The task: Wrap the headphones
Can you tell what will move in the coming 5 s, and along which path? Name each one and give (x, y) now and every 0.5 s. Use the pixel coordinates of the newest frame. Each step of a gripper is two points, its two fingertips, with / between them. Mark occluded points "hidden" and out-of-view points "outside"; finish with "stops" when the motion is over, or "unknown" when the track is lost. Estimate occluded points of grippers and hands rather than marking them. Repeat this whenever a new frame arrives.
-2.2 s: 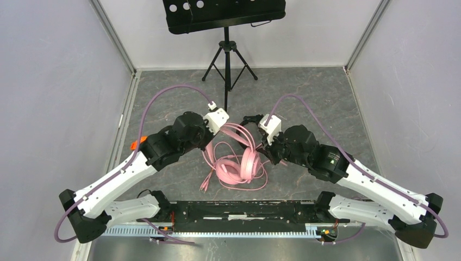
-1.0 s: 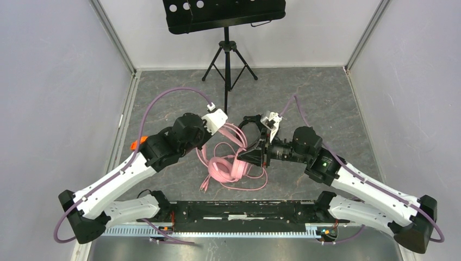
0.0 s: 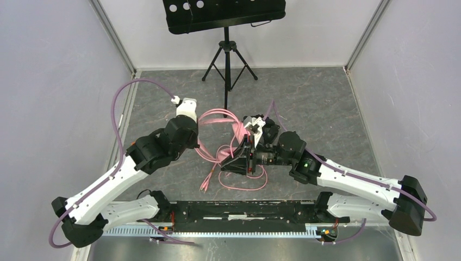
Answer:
pink headphones: (221, 136) (221, 133) (220, 129) (222, 128) (223, 128) (225, 127) (226, 125) (221, 115) (219, 109) (226, 123) (232, 141)
robot's left gripper: (196, 132)/(196, 132) (195, 133)/(195, 133) (194, 132)/(194, 132) (194, 131)/(194, 131) (199, 132)/(199, 132) (200, 130)/(200, 130) (201, 129)/(201, 129) (193, 117)/(193, 117) (188, 115)/(188, 115) (198, 124)/(198, 124) (201, 139)/(201, 139)
robot's right gripper: (221, 167)/(221, 163) (218, 164)/(220, 159) (214, 168)/(216, 163) (212, 175)/(214, 168) (220, 175)/(223, 166) (216, 170)/(223, 156) (215, 165)/(215, 165) (214, 176)/(214, 176) (215, 183)/(215, 183) (234, 162)/(234, 162) (244, 147)/(245, 147)

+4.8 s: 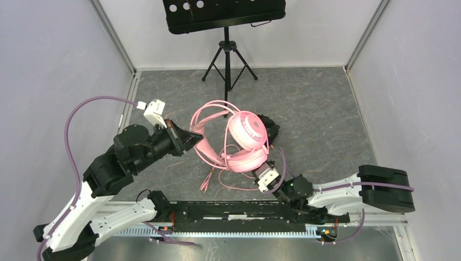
pink headphones: (232, 139) (233, 145) (235, 151) (238, 159) (241, 168) (230, 177) (225, 176) (229, 169) (228, 155) (223, 132) (218, 116)
robot's left gripper: (202, 136)/(202, 136) (202, 142)/(202, 142) (207, 145)/(207, 145) (209, 148)/(209, 148) (216, 154)/(216, 154) (212, 151)/(212, 151) (214, 145)/(214, 145) (212, 141)/(212, 141) (198, 130)/(198, 130) (191, 119)/(191, 119) (189, 116)/(189, 116)
robot's right gripper: (244, 147)/(244, 147) (245, 147)/(246, 146) (248, 142)/(250, 140) (246, 140)/(248, 138) (255, 137)/(255, 137) (252, 156)/(252, 156) (255, 164)/(255, 164) (257, 164)/(257, 164) (249, 169)/(249, 169) (242, 173)/(249, 157) (219, 165)/(228, 146)

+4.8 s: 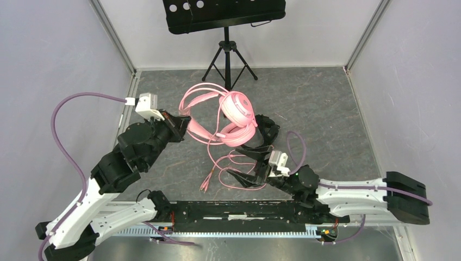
pink headphones: (220, 116) (216, 117) (212, 118) (221, 149) (231, 185) (227, 181) (220, 165) (217, 158) (218, 159) (225, 155) (228, 152)
pink headphone cable: (231, 164) (235, 163) (238, 163) (244, 161) (248, 160) (248, 160) (247, 160) (247, 161) (249, 163) (245, 168) (246, 173)
robot's left gripper: (189, 116)/(189, 116) (190, 116)/(190, 116) (179, 117)/(179, 117) (194, 129)/(194, 129) (212, 155)/(212, 155) (212, 161)/(212, 161) (196, 145)/(196, 145) (189, 137)/(189, 137) (194, 142)/(194, 142) (200, 139)/(200, 139) (199, 132)/(199, 132)
robot's right gripper: (227, 168)/(235, 149) (205, 160)/(210, 148) (240, 160)/(240, 160) (274, 134)/(274, 134) (267, 109)/(267, 109) (265, 93)/(265, 93) (253, 97)/(253, 97) (256, 106)/(256, 106) (258, 112)/(263, 105) (259, 157)/(262, 138) (255, 186)/(254, 165)

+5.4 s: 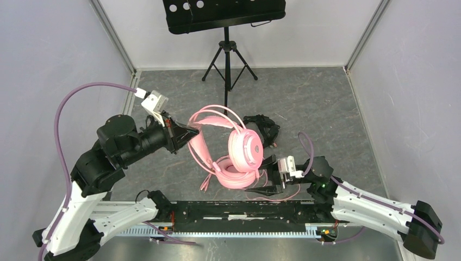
pink headphones: (228, 149) (231, 152) (234, 156) (237, 161) (238, 165) (239, 169) (240, 174) (237, 174) (230, 168) (222, 161) (220, 159)
robot's left gripper: (199, 130)/(199, 130) (203, 133)/(203, 133) (205, 144)/(205, 144) (209, 144)/(209, 144) (212, 143)/(212, 143) (213, 143)/(213, 143) (224, 155)/(224, 155) (213, 147)/(213, 147) (204, 136)/(204, 136) (207, 129)/(207, 129) (207, 125)/(207, 125)
robot's right gripper: (245, 189)/(243, 171) (240, 164)/(240, 164) (263, 133)/(263, 133) (260, 134)/(260, 134) (248, 160)/(250, 154) (245, 164)/(247, 159) (244, 141)/(244, 141) (247, 142)/(247, 142) (247, 152)/(247, 152) (244, 160)/(244, 160) (240, 168)/(240, 168)

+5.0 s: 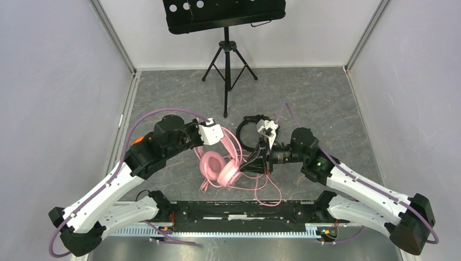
pink headphones: (220, 159) (215, 153) (216, 143) (218, 133) (220, 125) (225, 122) (227, 121) (228, 118) (228, 117) (219, 105) (218, 102)
pink headphone cable: (249, 179) (241, 174) (239, 171) (236, 169) (234, 165) (233, 162) (233, 161) (233, 160) (233, 160) (231, 156) (230, 155)
robot's left gripper: (207, 125)/(207, 125) (198, 126)/(198, 126) (191, 130)/(191, 130) (190, 131)/(190, 131) (192, 129)/(192, 129) (197, 128)/(197, 128) (198, 126)/(198, 126) (199, 124)/(199, 124) (198, 123)/(198, 123) (189, 112)/(189, 112) (186, 108)/(186, 108)
robot's right gripper: (239, 169)/(239, 168) (237, 166)/(236, 164) (227, 163)/(227, 163) (216, 162)/(216, 160) (221, 156)/(221, 155) (225, 161)/(225, 159) (227, 166)/(228, 163) (223, 173)/(225, 166) (223, 171)/(224, 170) (225, 174)/(225, 174) (223, 176)/(223, 176)

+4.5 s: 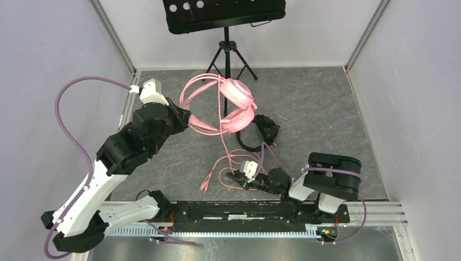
pink headphones: (219, 105) (218, 101) (221, 101) (221, 100) (218, 98) (219, 103) (223, 112) (228, 122) (230, 131) (231, 142) (233, 153)
pink headphone cable: (230, 156) (230, 155) (231, 155) (232, 156) (231, 159) (231, 160) (232, 161) (232, 162) (233, 163) stops
robot's left gripper: (188, 112)/(188, 112) (186, 108)/(186, 108) (190, 107)/(190, 107) (199, 109)/(199, 109) (192, 105)/(192, 105) (184, 108)/(184, 108) (198, 114)/(198, 114) (198, 123)/(198, 123) (200, 126)/(200, 126) (207, 132)/(207, 132) (210, 138)/(210, 138)
robot's right gripper: (225, 174)/(225, 174) (223, 176)/(223, 176) (221, 177)/(221, 177) (217, 177)/(217, 177) (211, 190)/(211, 190) (222, 192)/(222, 192) (231, 179)/(231, 179) (250, 157)/(250, 157) (256, 150)/(256, 150) (259, 145)/(259, 145) (261, 140)/(261, 139)

